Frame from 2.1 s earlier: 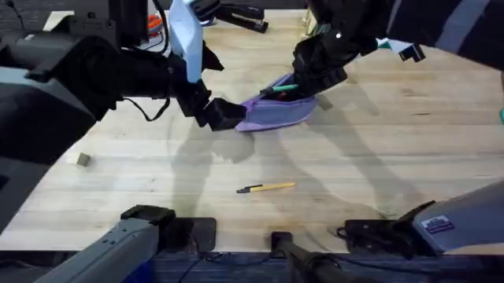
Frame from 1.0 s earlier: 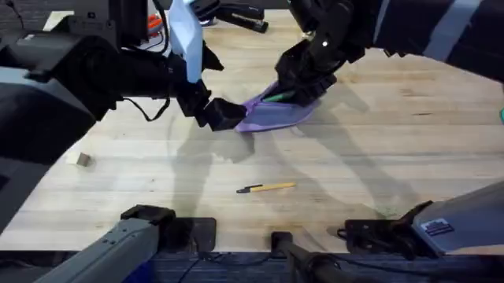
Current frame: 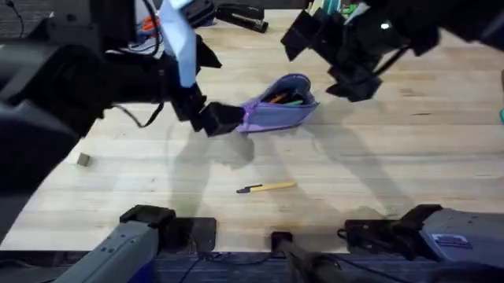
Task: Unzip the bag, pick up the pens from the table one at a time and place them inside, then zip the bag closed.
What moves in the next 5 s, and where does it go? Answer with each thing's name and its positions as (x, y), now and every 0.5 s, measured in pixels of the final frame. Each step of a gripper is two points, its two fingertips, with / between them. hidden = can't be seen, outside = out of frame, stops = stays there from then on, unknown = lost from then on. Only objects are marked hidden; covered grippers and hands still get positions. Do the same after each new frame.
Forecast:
yellow pen with black clip: (266, 187) (266, 187) (266, 187) (266, 187) (266, 187) (266, 187) (266, 187) (266, 192) (265, 194) (284, 156) (295, 100)
robot's left gripper: (221, 67)/(242, 106) (253, 106)/(262, 155) (282, 146)/(279, 196) (289, 169)/(283, 211) (286, 173)/(281, 211) (279, 171)/(278, 207) (276, 174)/(279, 196) (281, 194)/(281, 195) (281, 194)/(281, 195) (303, 159)/(303, 159) (315, 92)/(315, 92)
robot's right gripper: (295, 58)/(329, 87) (327, 63)/(370, 86) (365, 64)/(414, 85) (388, 59)/(437, 83) (391, 58)/(440, 81) (401, 46)/(449, 71) (426, 39)/(473, 68) (432, 34)/(478, 65) (425, 31)/(469, 62) (429, 31)/(474, 62) (431, 31)/(476, 63)

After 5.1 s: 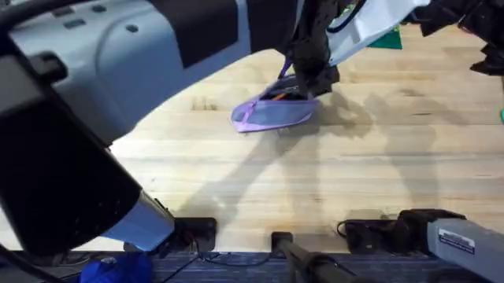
yellow pen with black clip: (296, 89) (295, 92) (293, 95) (290, 98) (286, 103) hidden hidden (283, 105) stops
robot's left gripper: (319, 84)/(319, 84) (323, 72)/(323, 72) (310, 89)/(310, 90) (297, 104)/(297, 104) (286, 82)/(296, 114) (278, 77)/(287, 112) (250, 72)/(257, 108) (236, 73)/(241, 106) (213, 90)/(224, 130) (214, 93)/(226, 131) (214, 94)/(226, 132)
robot's right gripper: (431, 32)/(476, 62) (431, 32)/(476, 62) (431, 29)/(477, 59) (431, 29)/(477, 59) (431, 29)/(477, 59) (416, 34)/(469, 52) (400, 37)/(455, 49) (358, 47)/(411, 49) (313, 67)/(359, 65) (292, 79)/(337, 78) (287, 83)/(332, 82)

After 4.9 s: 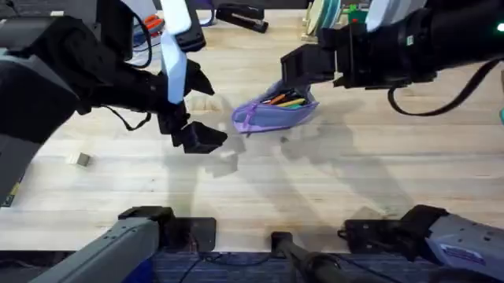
robot's left gripper: (214, 94)/(226, 132) (214, 95)/(226, 132) (210, 100)/(218, 135) (200, 94)/(210, 129) (200, 94)/(210, 129) (200, 94)/(210, 129) (200, 94)/(210, 129) (203, 88)/(213, 124) (232, 93)/(236, 125) (250, 97)/(251, 109) (251, 101)/(251, 101)
robot's right gripper: (289, 81)/(334, 80) (279, 90)/(324, 89) (256, 114)/(301, 111) (230, 120)/(273, 123) (224, 116)/(263, 129) (226, 107)/(258, 118) (246, 109)/(246, 109) (253, 91)/(253, 91) (255, 87)/(255, 87) (257, 85)/(257, 85) (274, 85)/(274, 85)

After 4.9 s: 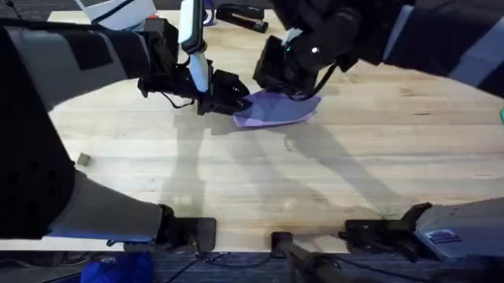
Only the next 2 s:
robot's left gripper: (251, 101)/(251, 101) (251, 101)/(251, 101) (256, 101)/(256, 101) (253, 93)/(254, 109) (255, 77)/(258, 110)
robot's right gripper: (266, 84)/(266, 84) (312, 77)/(312, 77) (333, 79)/(333, 79) (349, 94)/(364, 104) (363, 62)/(398, 78)

